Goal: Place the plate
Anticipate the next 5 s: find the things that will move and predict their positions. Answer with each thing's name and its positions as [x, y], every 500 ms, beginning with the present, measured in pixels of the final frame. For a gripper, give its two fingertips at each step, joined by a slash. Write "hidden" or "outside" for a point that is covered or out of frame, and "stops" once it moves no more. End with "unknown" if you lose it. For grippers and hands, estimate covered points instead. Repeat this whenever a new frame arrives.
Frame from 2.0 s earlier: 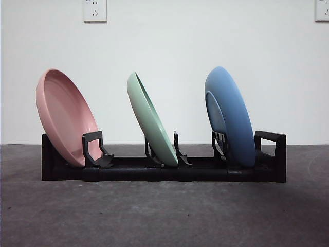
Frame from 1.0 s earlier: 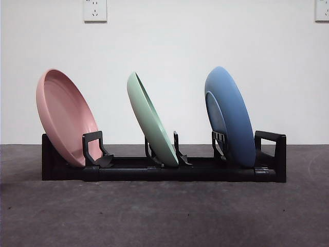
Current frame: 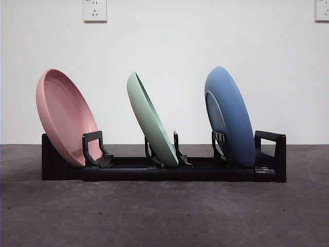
blue plate: [230, 117] [230, 117] [230, 117] [230, 117] [230, 109] [241, 63] [270, 3] [311, 67] [259, 115] [170, 173] [162, 192]
right gripper: outside [279, 1]/[302, 18] [209, 44]/[236, 66] [208, 64]/[225, 76] [210, 68]/[215, 68] [209, 48]/[214, 47] outside outside [279, 105]/[281, 95] [163, 187]/[166, 176] [145, 213]/[148, 202]

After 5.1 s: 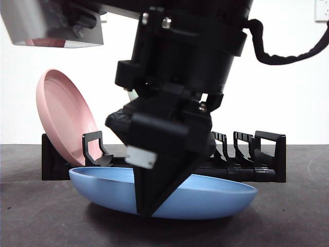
blue plate: [162, 194] [156, 208] stops
pink plate: [68, 118] [68, 118] [68, 118] [68, 118] [64, 100] [53, 54] [53, 21] [33, 39] [48, 111] [106, 165] [145, 191]
left gripper: outside outside outside [37, 64]/[65, 67] [35, 61]/[51, 65] [23, 20]/[30, 22] outside outside outside [41, 152]/[55, 155] [63, 171]/[76, 176]
right gripper: [144, 215]/[148, 204] [171, 130]/[165, 108] [210, 24]/[177, 5] outside outside outside outside outside outside outside outside

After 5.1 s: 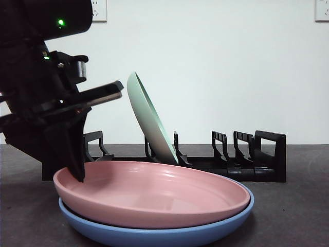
green plate: [152, 120] [152, 120] [152, 120] [152, 120] [152, 120] [150, 115] [171, 12] [203, 14] [182, 71] [158, 158] [155, 184]
left gripper: [69, 177]/[82, 182] [32, 147]/[72, 144] outside outside outside outside outside outside outside outside outside
right gripper: outside outside outside [120, 33]/[148, 58] [119, 71]/[139, 84] [125, 77]/[131, 77] outside outside outside [128, 160]/[132, 149] [125, 200]/[136, 178]

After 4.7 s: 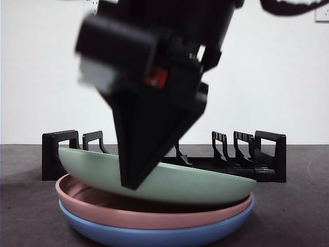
green plate: [156, 178] [155, 187] stops
right gripper: [130, 189]/[134, 177] [124, 203]/[140, 176] [198, 37]/[216, 35] outside outside outside outside outside outside outside outside

